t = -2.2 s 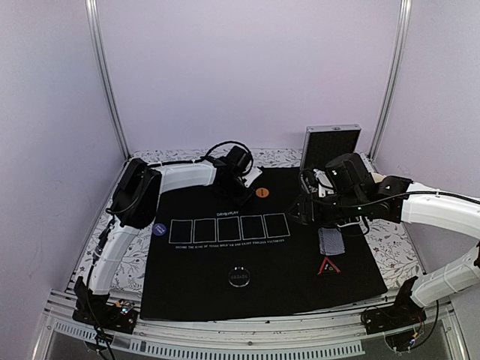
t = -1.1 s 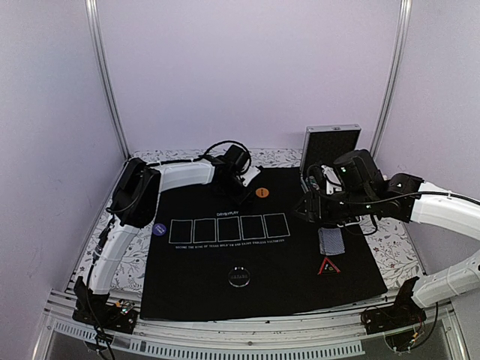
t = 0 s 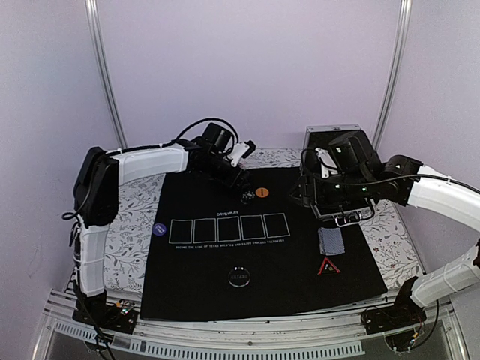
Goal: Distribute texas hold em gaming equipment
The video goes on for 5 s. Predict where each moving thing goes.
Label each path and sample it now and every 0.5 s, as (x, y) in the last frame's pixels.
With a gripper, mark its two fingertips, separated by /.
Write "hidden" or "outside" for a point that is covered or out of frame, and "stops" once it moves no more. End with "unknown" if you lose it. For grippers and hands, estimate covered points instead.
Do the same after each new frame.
left gripper: (243, 190)/(251, 184) (214, 193)/(222, 184) (194, 190)/(198, 182) (191, 190)/(196, 183) (192, 191)/(196, 184) (192, 191)/(197, 185) stops
right gripper: (289, 199)/(288, 193) (260, 180)/(260, 177) (245, 200)/(252, 200) (243, 203)/(251, 204) (243, 202)/(251, 203) (242, 200)/(252, 201) (244, 196)/(253, 198) (245, 189)/(253, 193) (246, 179)/(252, 183) (248, 176)/(252, 180) (250, 182)/(255, 187)

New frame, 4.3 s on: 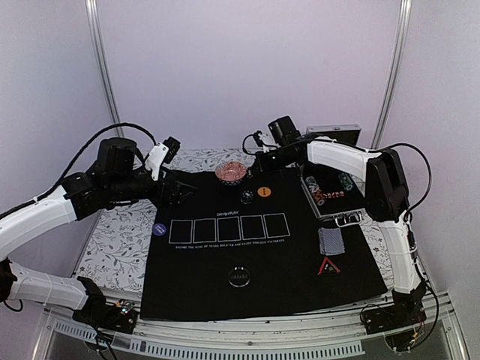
black poker chip stack: (247, 196) (247, 196) (247, 196) (243, 199) (240, 203) (240, 203) (238, 205) (235, 207) (233, 209) (236, 207) (241, 205)
right gripper: (247, 173)/(251, 178) (249, 180)/(254, 184) (251, 186)/(256, 191) (249, 185)/(255, 189) (247, 183)/(253, 187) (244, 193)/(252, 197) (241, 199)/(250, 204) (237, 202)/(248, 207) (235, 204)/(246, 209) (237, 202)/(249, 208) (242, 199)/(253, 205)

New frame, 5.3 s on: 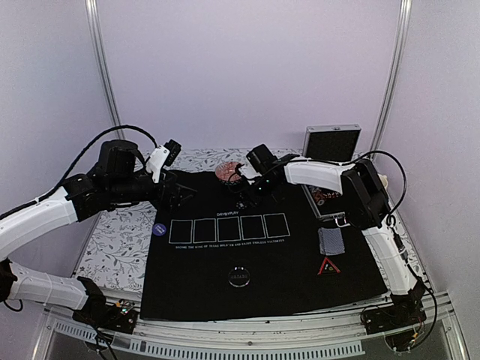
right gripper: (243, 199)/(255, 205) (241, 206)/(259, 208) (240, 211)/(262, 211) (239, 211)/(261, 211) (240, 211)/(261, 211) (243, 210)/(264, 209) (244, 208)/(266, 207) (245, 210)/(266, 209) (244, 212)/(265, 211) (243, 211)/(264, 211) (245, 207)/(267, 206)

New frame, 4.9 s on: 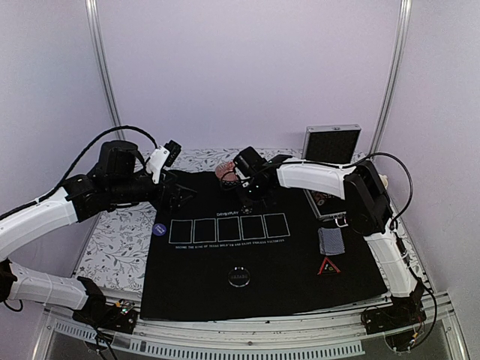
black poker chip stack: (247, 209) (247, 209) (250, 207) (256, 202) stops
right gripper: (245, 206)/(267, 206) (245, 208)/(267, 208) (248, 211)/(269, 209) (263, 203)/(281, 201) (301, 187)/(311, 190) (315, 197)/(326, 198) (322, 203)/(334, 203) (323, 207)/(335, 207) stops

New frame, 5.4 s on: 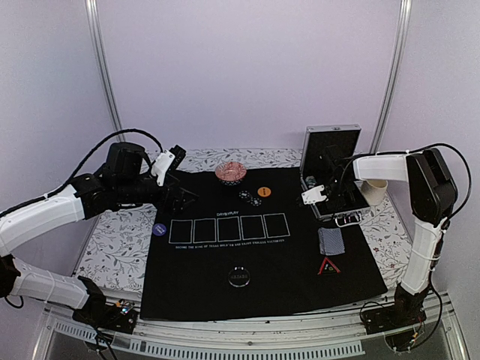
red poker chip stack: hidden hidden hidden hidden hidden hidden (289, 155) (273, 177) (271, 190) (268, 196) (251, 223)
left gripper: (195, 200)/(199, 196) (195, 200)/(199, 196) (195, 200)/(199, 196) (196, 201)/(200, 198) (196, 202)/(200, 199) (194, 200)/(199, 197) (191, 198)/(197, 193) (190, 197)/(195, 192) (190, 197)/(196, 193) (195, 202)/(200, 198) (215, 231)/(219, 225)
right gripper: (319, 207)/(331, 207) (319, 205)/(330, 205) (318, 205)/(329, 205) (317, 205)/(327, 205) (316, 201)/(326, 202) (308, 173)/(317, 176) (286, 157)/(292, 161) (270, 177)/(276, 182) (268, 189)/(274, 193) (264, 194)/(271, 198) (246, 221)/(252, 227)

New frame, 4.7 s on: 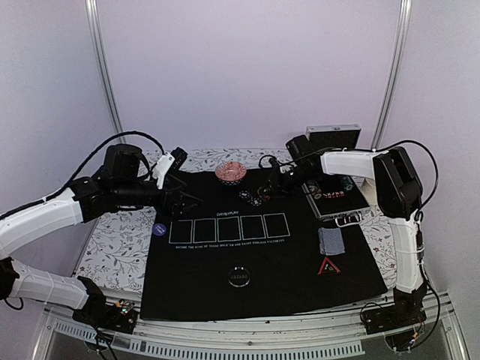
red poker chip stack: (265, 195) (258, 237) (265, 248) (268, 251) (269, 249) (270, 247) (269, 245) (270, 245) (273, 242) stops
left gripper: (198, 205)/(203, 201) (220, 240)/(224, 234) (238, 253)/(243, 246) (257, 261)/(264, 253) (263, 257)/(271, 250) (263, 252)/(272, 245) (262, 250)/(270, 242) (263, 249)/(270, 240) (268, 247)/(276, 238) (272, 248)/(279, 237) (273, 248)/(280, 238)
right gripper: (262, 193)/(269, 197) (253, 235)/(259, 241) (260, 245)/(267, 251) (264, 246)/(270, 252) (266, 244)/(272, 250) (268, 241)/(274, 247) (273, 236)/(279, 243) (292, 228)/(297, 235) (314, 221)/(320, 228) (318, 221)/(324, 228) (319, 223)/(325, 230)

